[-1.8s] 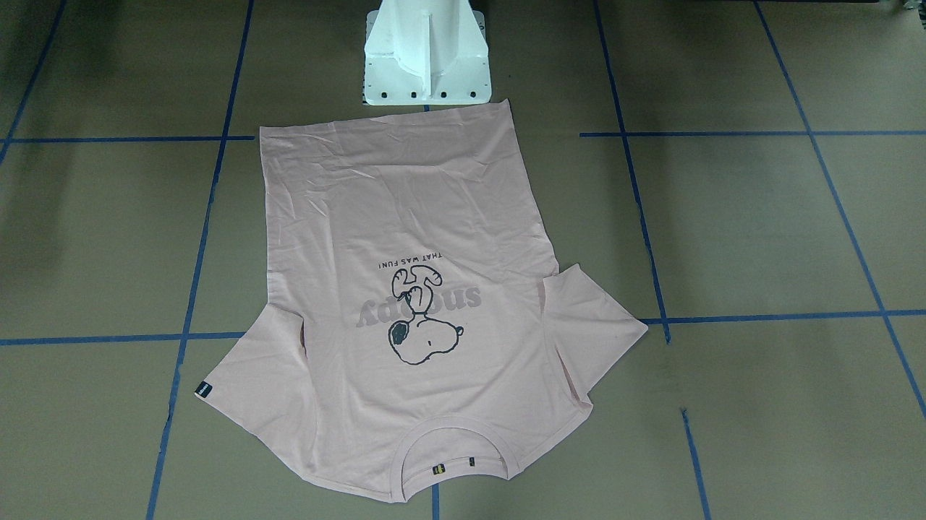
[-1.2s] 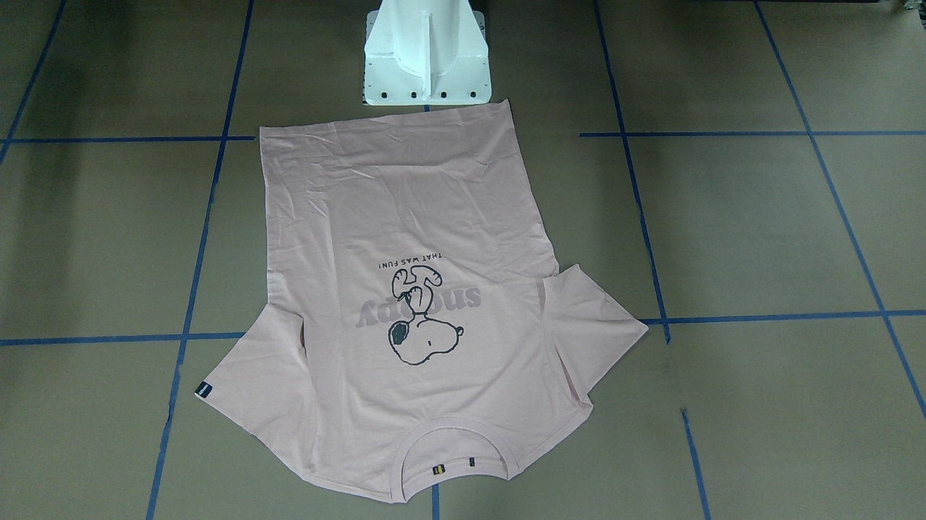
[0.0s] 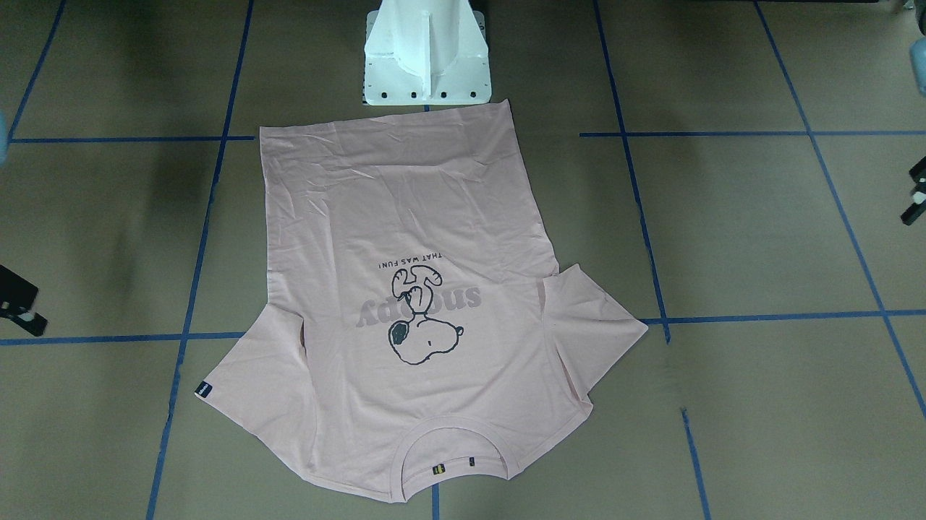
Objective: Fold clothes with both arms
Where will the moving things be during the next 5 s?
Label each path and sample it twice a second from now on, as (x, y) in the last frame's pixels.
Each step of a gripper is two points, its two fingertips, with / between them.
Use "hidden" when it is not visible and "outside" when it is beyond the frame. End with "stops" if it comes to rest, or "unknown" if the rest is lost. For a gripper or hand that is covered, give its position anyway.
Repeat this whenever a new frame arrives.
robot's left gripper: outside/(909, 225) outside/(864, 228) outside/(862, 228) outside/(862, 228) outside/(861, 229) outside/(861, 229) outside/(861, 229) outside/(862, 229) outside/(861, 229) (881, 283)/(814, 257) (729, 303)/(679, 295)
robot's right gripper: (43, 332)/outside (189, 384)/(132, 391) (221, 391)/(176, 395) (223, 393)/(184, 396) (227, 389)/(194, 392) (215, 391)/(211, 391) (229, 384)/(227, 384) (326, 363)/(324, 363) (375, 357)/(346, 356) (362, 361)/(299, 366) (185, 382)/(114, 405)

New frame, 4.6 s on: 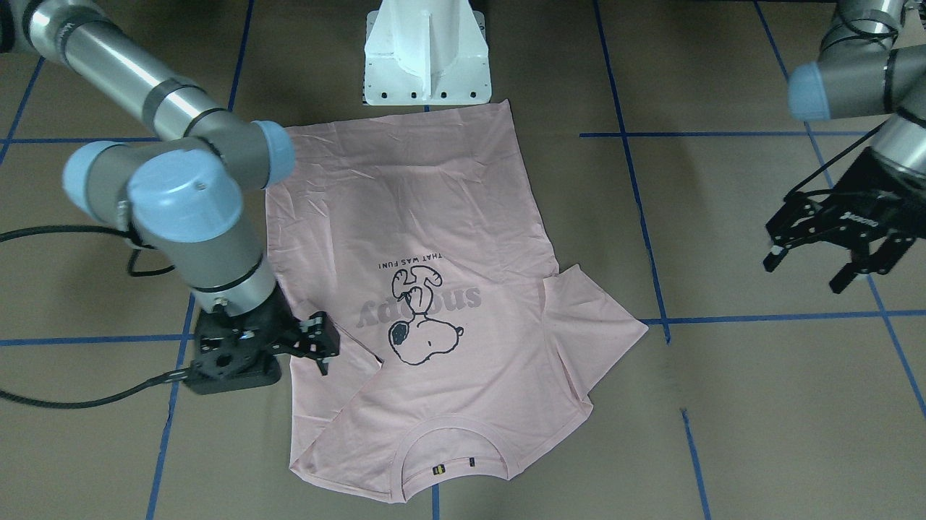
robot's left gripper: (834, 290)/(771, 269) (704, 312)/(659, 308) (664, 330)/(628, 331) (658, 337)/(627, 339) (638, 340)/(638, 340) (627, 331)/(627, 331) (576, 321)/(576, 321) (528, 339)/(527, 339) (518, 343)/(509, 346) (523, 291)/(472, 297) (513, 194)/(461, 189)
robot's right gripper: (324, 370)/(258, 380) (136, 379)/(63, 406) (96, 371)/(22, 401) (93, 369)/(20, 398) (92, 366)/(19, 396) (92, 366)/(19, 395) (92, 366)/(19, 395) (94, 366)/(21, 395) (100, 364)/(28, 392) (188, 322)/(123, 341) (261, 205)/(206, 215)

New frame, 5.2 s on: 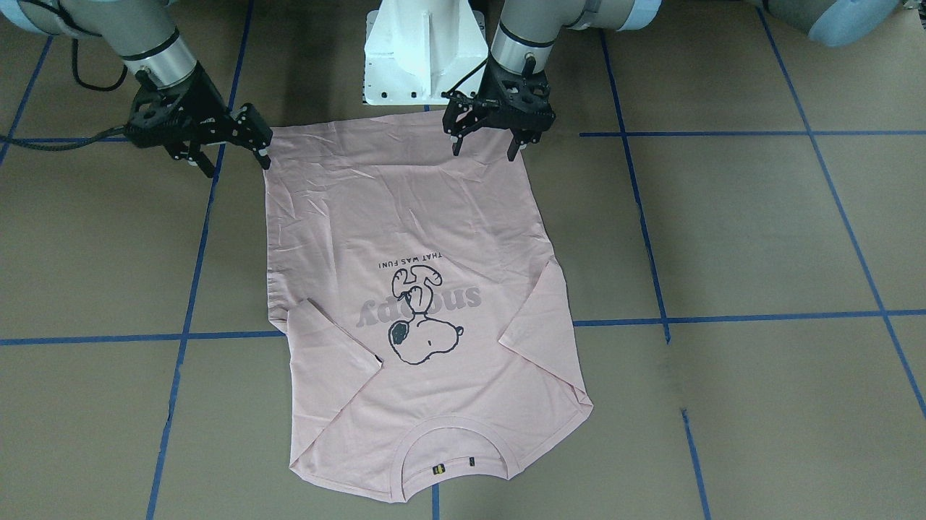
robot's left gripper: (507, 162)/(456, 156) (506, 114)/(462, 111) (511, 101)/(487, 104) (515, 103)/(496, 106) (509, 102)/(497, 103) (509, 103)/(497, 104) (508, 104)/(499, 105) (504, 105)/(504, 105) (502, 102)/(502, 102) stops
robot's right gripper: (268, 169)/(217, 177) (274, 126)/(233, 133) (267, 120)/(227, 128) (267, 121)/(226, 129) (266, 121)/(226, 129) (267, 121)/(226, 129) (267, 121)/(226, 129) (267, 121)/(225, 129) (266, 121)/(226, 129) (266, 126)/(232, 132) (267, 135)/(238, 137)

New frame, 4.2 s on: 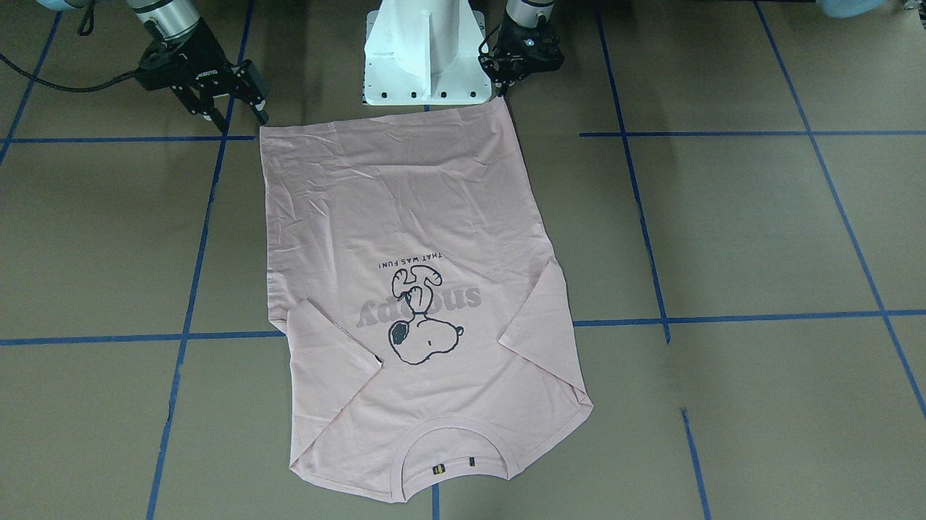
pink Snoopy T-shirt: (418, 299) (418, 299) (418, 299) (418, 299) (418, 299) (418, 299) (418, 299) (418, 298) (413, 261) (411, 241) (412, 256)
robot's left gripper: (498, 96)/(498, 96) (497, 95)/(497, 95) (498, 100)/(498, 100) (499, 101)/(499, 101) (499, 102)/(499, 102) (499, 102)/(499, 102) (500, 103)/(499, 103) (500, 102)/(500, 102) (517, 67)/(516, 67) (531, 24)/(531, 24) (539, 111)/(539, 111)
robot's right gripper: (266, 123)/(228, 131) (267, 131)/(236, 135) (267, 137)/(240, 139) (271, 135)/(249, 136) (273, 131)/(254, 131) (272, 133)/(258, 134) (268, 135)/(263, 135) (268, 129)/(268, 129) (261, 74)/(261, 74) (255, 18)/(254, 18) (273, 91)/(272, 91)

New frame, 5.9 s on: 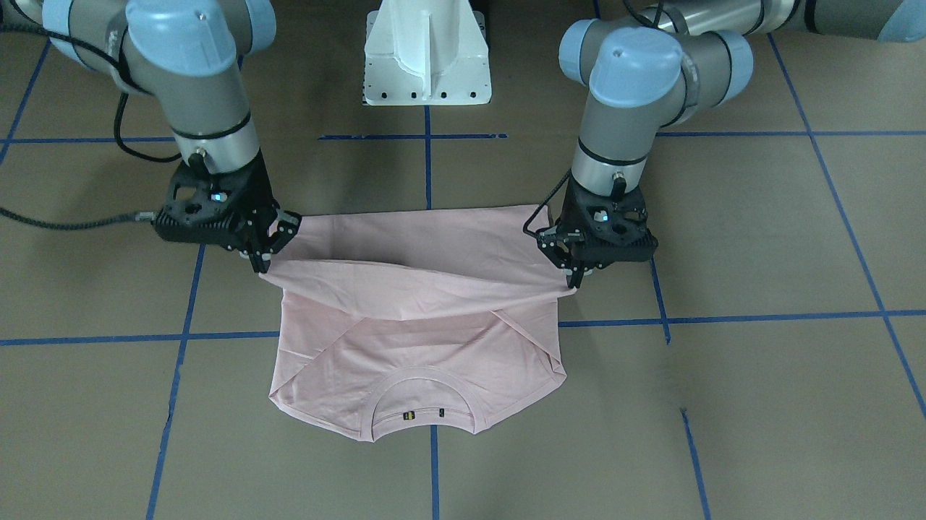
pink Snoopy T-shirt: (418, 318) (416, 323) (415, 325) (415, 326) (415, 326) (415, 326) (415, 326) (415, 326) (454, 331) (497, 336) (529, 351)
robot's left gripper: (571, 281)/(571, 281) (605, 376)/(592, 376) (640, 379)/(581, 374) (615, 299)/(560, 290) (567, 253)/(531, 250) (555, 242)/(522, 240) (549, 236)/(521, 233) (532, 230)/(530, 229) (569, 218)/(568, 218) (647, 295)/(646, 294) (694, 428)/(692, 428)
robot's right gripper: (265, 267)/(264, 267) (248, 391)/(237, 391) (263, 405)/(211, 404) (270, 375)/(205, 380) (270, 367)/(204, 373) (269, 367)/(204, 373) (268, 368)/(202, 373) (266, 368)/(201, 373) (268, 367)/(203, 373) (285, 356)/(221, 363) (294, 350)/(231, 356)

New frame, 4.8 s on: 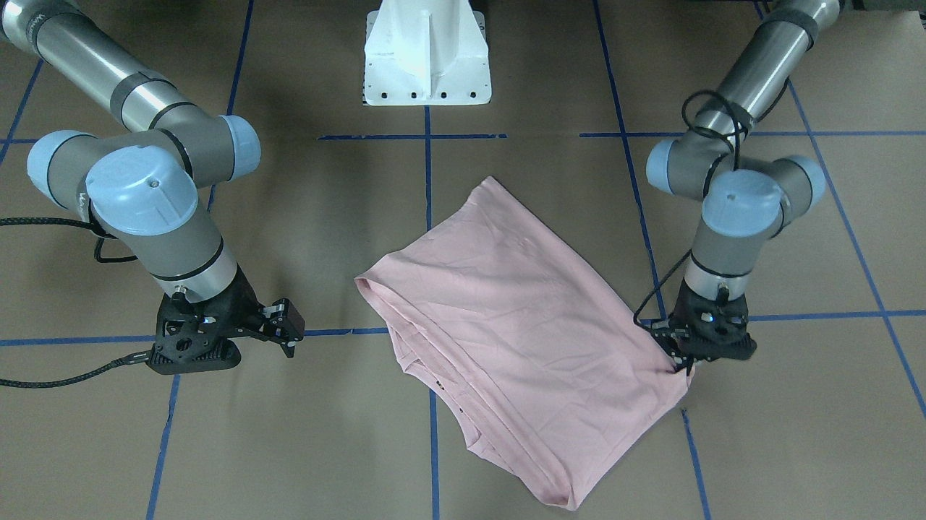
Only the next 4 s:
pink Snoopy T-shirt: (521, 339) (540, 365) (547, 374) stops
robot's left gripper: (681, 369)/(680, 369) (698, 463)/(695, 462) (737, 458)/(694, 445) (737, 409)/(673, 392) (712, 388)/(651, 374) stops
robot's right gripper: (291, 352)/(228, 359) (305, 343)/(242, 349) (376, 312)/(318, 314) (434, 281)/(386, 275) (453, 271)/(415, 262) (460, 269)/(424, 260) (455, 269)/(421, 260) (444, 270)/(433, 267) (443, 268)/(443, 268)

